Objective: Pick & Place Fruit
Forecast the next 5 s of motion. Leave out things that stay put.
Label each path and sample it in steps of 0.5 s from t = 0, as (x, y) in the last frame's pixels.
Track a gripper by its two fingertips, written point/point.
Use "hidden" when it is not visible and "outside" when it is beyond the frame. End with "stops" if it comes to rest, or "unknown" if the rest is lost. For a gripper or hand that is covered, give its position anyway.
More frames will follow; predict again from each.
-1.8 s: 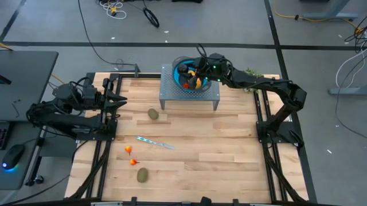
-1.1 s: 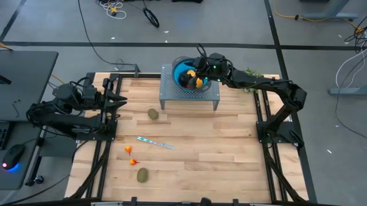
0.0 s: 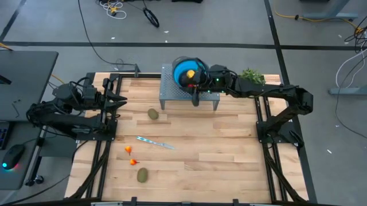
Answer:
robot's right gripper: (180, 86)/(182, 81) (183, 93)/(184, 91) (195, 92)/(196, 91) (204, 104)/(204, 104) (218, 109)/(218, 109) (226, 112)/(226, 111) (229, 112)/(229, 112) (230, 112)/(230, 111) (231, 115)/(231, 114) (231, 116)/(231, 115) (231, 118)/(231, 117)

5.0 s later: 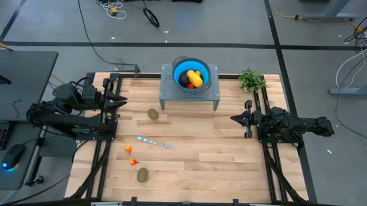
robot's left gripper: (128, 99)/(127, 102) (127, 99)/(127, 102) (128, 99)/(127, 102) (127, 99)/(127, 102) (127, 99)/(127, 102) (127, 99)/(127, 102) (127, 99)/(127, 102) (127, 98)/(127, 102) (130, 99)/(130, 102) (137, 104)/(137, 105) (140, 106)/(140, 106)

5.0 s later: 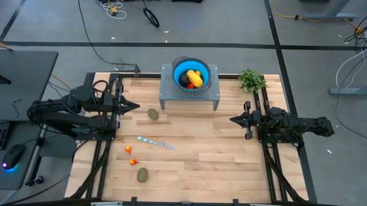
robot's left gripper: (140, 106)/(140, 106) (142, 106)/(142, 106) (145, 109)/(145, 110) (147, 111)/(147, 111) (151, 107)/(151, 107) (154, 109)/(154, 109) (153, 113)/(153, 113) (154, 114)/(154, 114) (155, 118)/(155, 118) (154, 122)/(154, 122) (151, 117)/(151, 118)

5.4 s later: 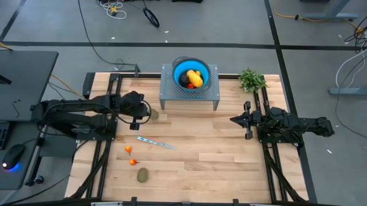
robot's left gripper: (150, 114)/(150, 115) (150, 110)/(149, 116) (151, 106)/(148, 118) (153, 109)/(148, 120) (156, 108)/(150, 118) stops

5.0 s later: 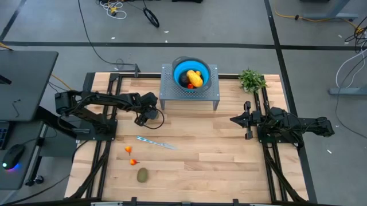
brown kiwi: (153, 114) (153, 114) (153, 114) (151, 112) (149, 108) (147, 105) (147, 103) (145, 99) (148, 91) (151, 87) (153, 82)
robot's left gripper: (157, 108)/(152, 117) (156, 109)/(152, 116) (156, 109)/(152, 116) (155, 105)/(151, 113) (152, 102)/(150, 111) (149, 100)/(148, 108) (147, 97)/(147, 106) (145, 95)/(146, 104) (148, 84)/(150, 94) (151, 82)/(152, 92) (154, 75)/(157, 85)

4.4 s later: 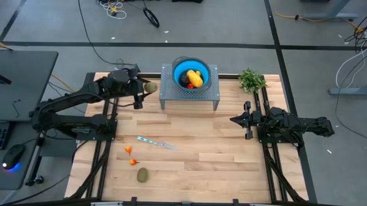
brown kiwi: (151, 88) (153, 83) (155, 78) (161, 66) (171, 69) (173, 66) (178, 61) (177, 59) (178, 60) (177, 58) (179, 56)
robot's left gripper: (151, 82)/(152, 92) (154, 75)/(157, 85) (154, 73)/(158, 83) (160, 60)/(164, 71) (171, 64)/(174, 74) (173, 61)/(176, 71) (177, 56)/(181, 66) (176, 55)/(180, 64) (177, 57)/(180, 66) (175, 55)/(179, 64) (178, 51)/(182, 60)

